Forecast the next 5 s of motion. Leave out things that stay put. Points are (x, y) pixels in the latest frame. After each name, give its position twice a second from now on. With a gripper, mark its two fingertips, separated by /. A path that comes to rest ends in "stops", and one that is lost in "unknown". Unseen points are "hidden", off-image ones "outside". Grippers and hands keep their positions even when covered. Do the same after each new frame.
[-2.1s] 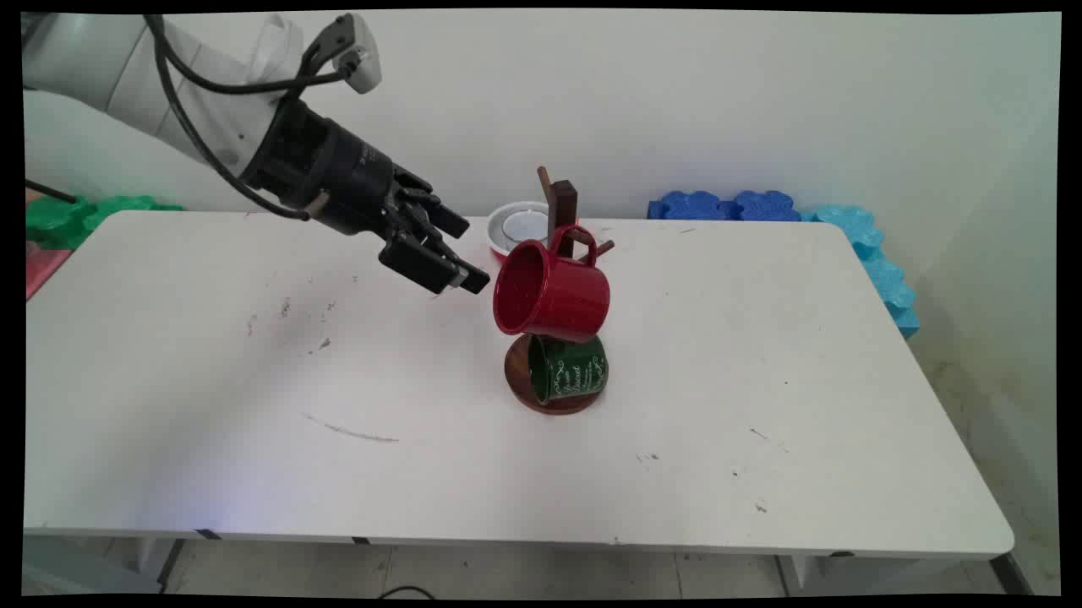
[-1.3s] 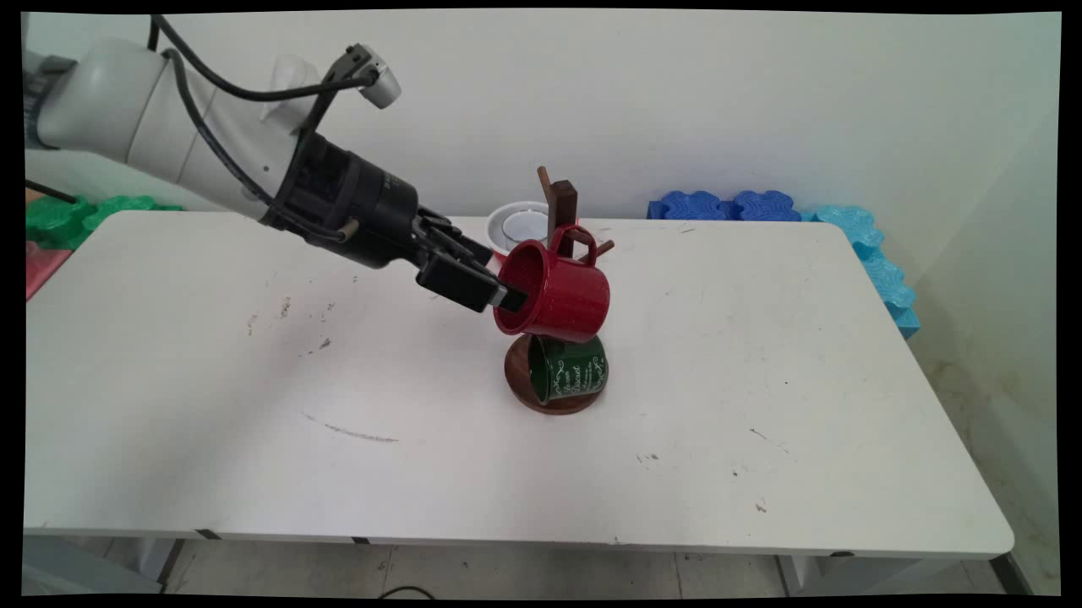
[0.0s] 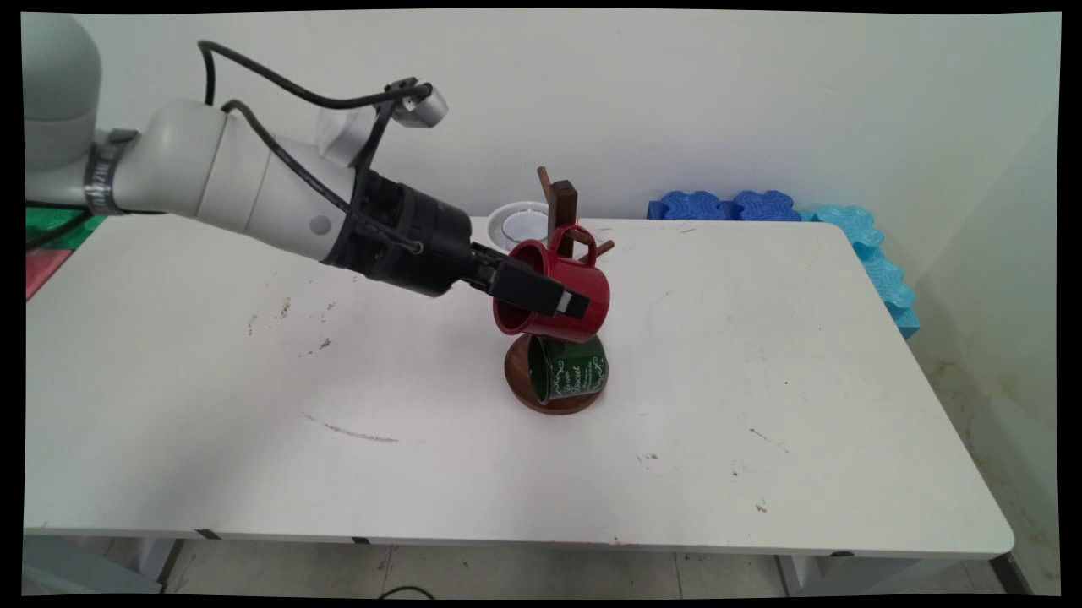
red mug: (553, 287) (553, 287) (557, 287) (567, 287) (571, 286) (574, 284) (578, 287) (581, 292) (578, 301) (566, 310) (534, 314)
black robot gripper: (585, 309)/(560, 289) (593, 311)/(566, 292) (589, 308)/(571, 295) (583, 304)/(576, 299) (586, 303)/(580, 298) (591, 302)/(584, 297) (595, 305)/(588, 300) (597, 312)/(591, 306) (592, 324)/(586, 318) (577, 335)/(572, 328) (539, 339)/(536, 332)

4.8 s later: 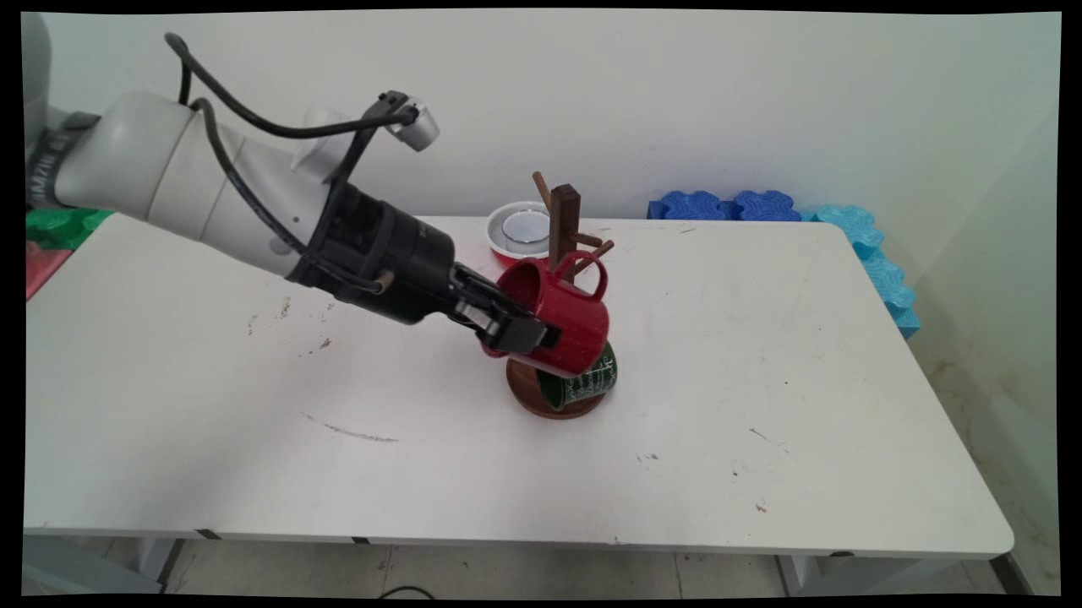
red mug: (548, 314) (514, 313) (466, 310) (434, 312) (412, 310) (410, 301) (407, 293) (408, 288) (416, 293) stops
black robot gripper: (556, 339)/(553, 333) (514, 338)/(512, 331) (462, 335)/(460, 328) (428, 337)/(426, 331) (405, 335)/(405, 328) (401, 327)/(402, 320) (398, 319)/(399, 312) (398, 315)/(400, 308) (405, 317)/(407, 310) stops

